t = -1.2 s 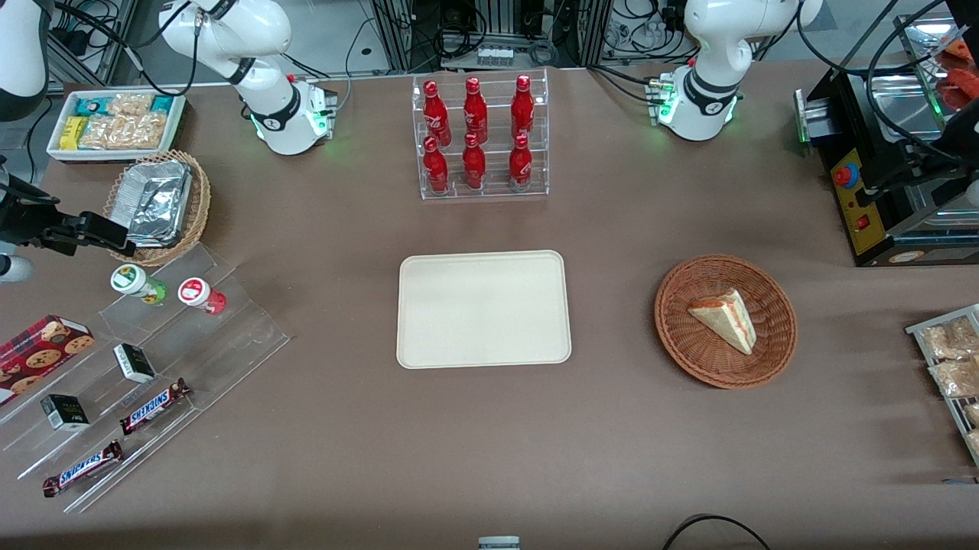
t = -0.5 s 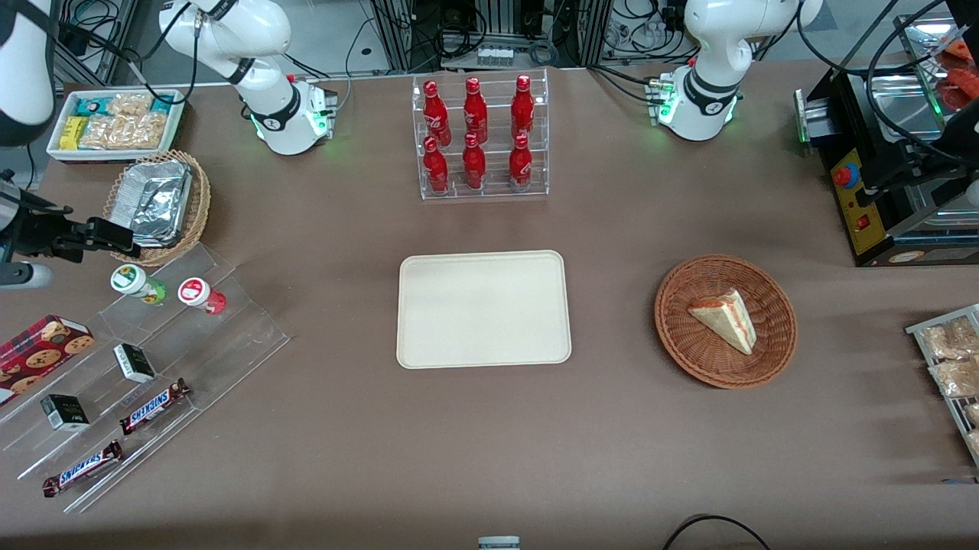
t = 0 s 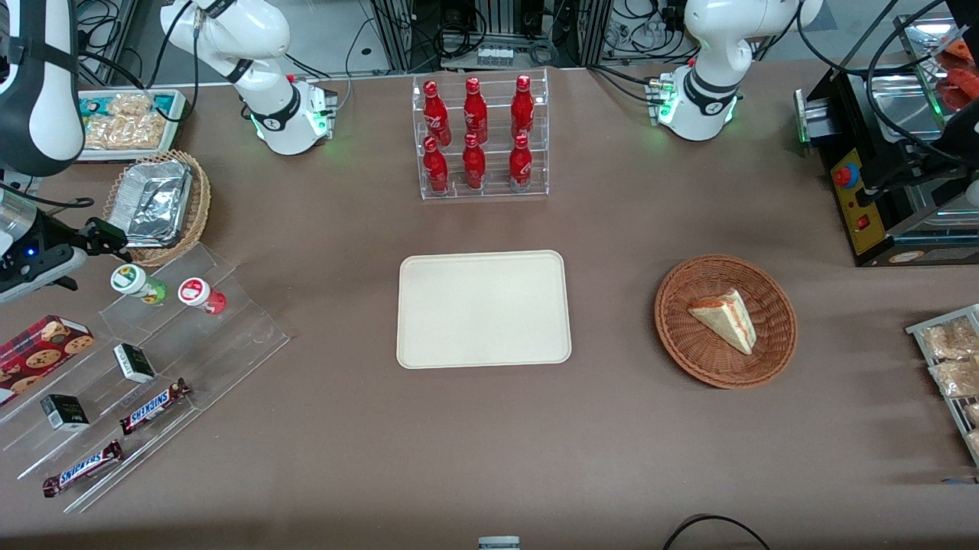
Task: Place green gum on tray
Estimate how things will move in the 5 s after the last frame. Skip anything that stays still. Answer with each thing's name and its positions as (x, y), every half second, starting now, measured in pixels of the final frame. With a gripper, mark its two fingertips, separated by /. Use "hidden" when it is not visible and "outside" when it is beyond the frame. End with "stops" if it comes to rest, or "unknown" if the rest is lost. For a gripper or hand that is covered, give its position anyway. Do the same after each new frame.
green gum bottle with white lid: (138, 284) (138, 284) (138, 284) (137, 284) (135, 282) (130, 278) (139, 262) (247, 257) (340, 261) hidden hidden
gripper: (79, 285)/(129, 260) (82, 291)/(129, 264) (102, 293)/(145, 267) (109, 295)/(152, 269) (123, 293)/(150, 276) (107, 286)/(133, 268) (111, 270)/(140, 250) (231, 254)/(260, 239) (344, 268)/(373, 259) (429, 282)/(455, 278) (464, 284)/(488, 282)

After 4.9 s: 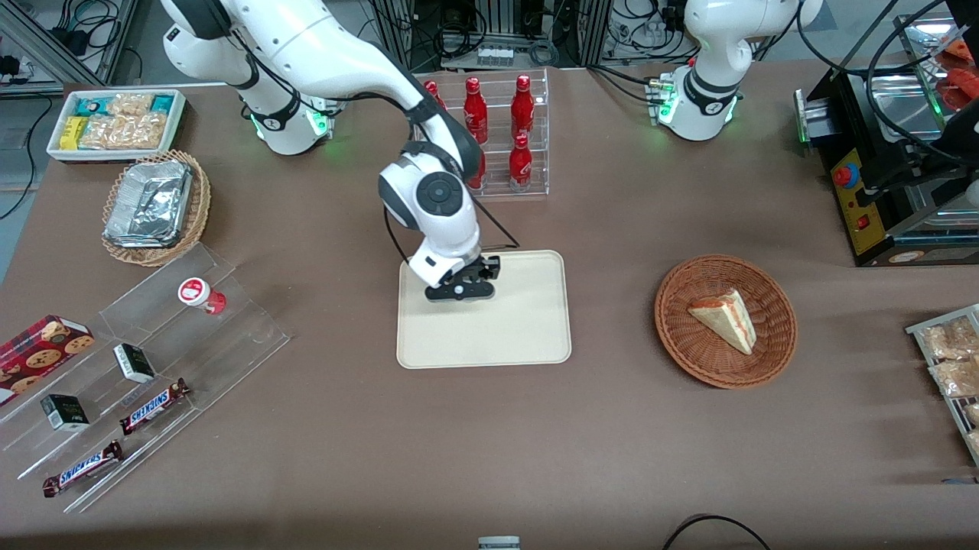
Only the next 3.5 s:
gripper: (459, 284)/(484, 282) (473, 284)/(497, 282) (463, 287)/(500, 286) (435, 292)/(479, 291) (342, 243)/(393, 241) (219, 210)/(273, 209) (123, 221)/(175, 222) (93, 236)/(144, 240)

